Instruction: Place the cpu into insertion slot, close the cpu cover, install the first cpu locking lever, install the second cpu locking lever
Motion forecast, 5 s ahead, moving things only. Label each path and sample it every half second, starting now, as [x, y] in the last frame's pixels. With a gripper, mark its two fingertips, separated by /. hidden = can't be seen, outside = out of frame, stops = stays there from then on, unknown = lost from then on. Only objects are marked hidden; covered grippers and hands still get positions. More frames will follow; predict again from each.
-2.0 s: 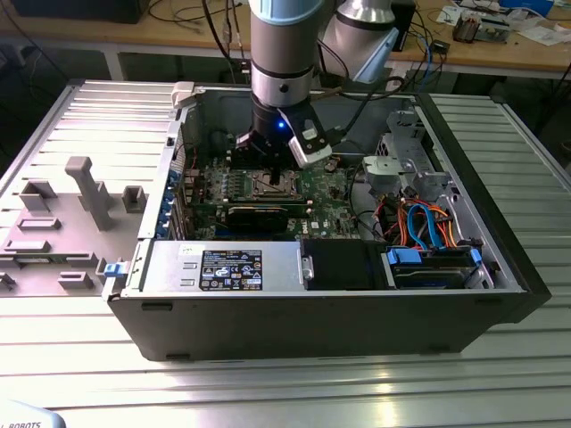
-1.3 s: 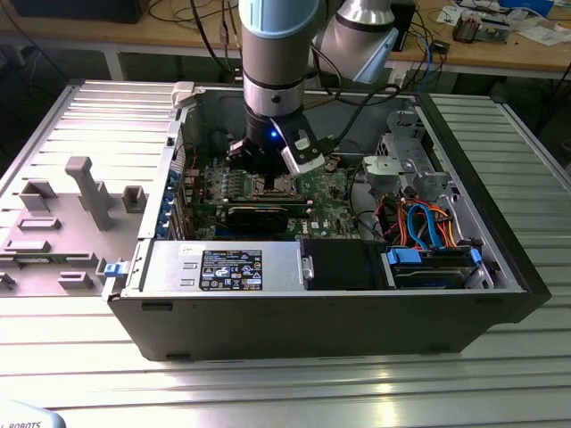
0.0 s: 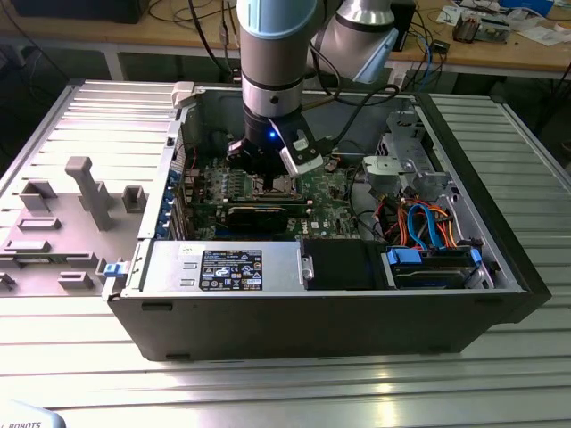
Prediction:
gripper: [269, 186]/[269, 186] [269, 186]/[268, 186] [265, 183]/[264, 183] [265, 189]/[264, 189] [262, 193]/[261, 193] [260, 194]/[260, 194] [260, 188]/[260, 188] [262, 186]/[262, 186] [266, 180]/[265, 180] [266, 185]/[266, 185] [263, 187]/[263, 187]

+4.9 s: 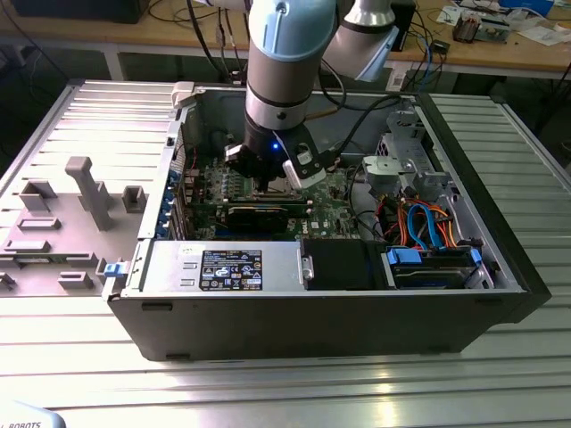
gripper: [263, 187]/[263, 187] [263, 187]/[263, 187] [263, 187]/[263, 187] [263, 187]/[263, 187] [263, 188]/[263, 188] [261, 190]/[261, 190] [259, 196]/[258, 196] [256, 196]/[256, 196] [255, 198]/[255, 198] stops

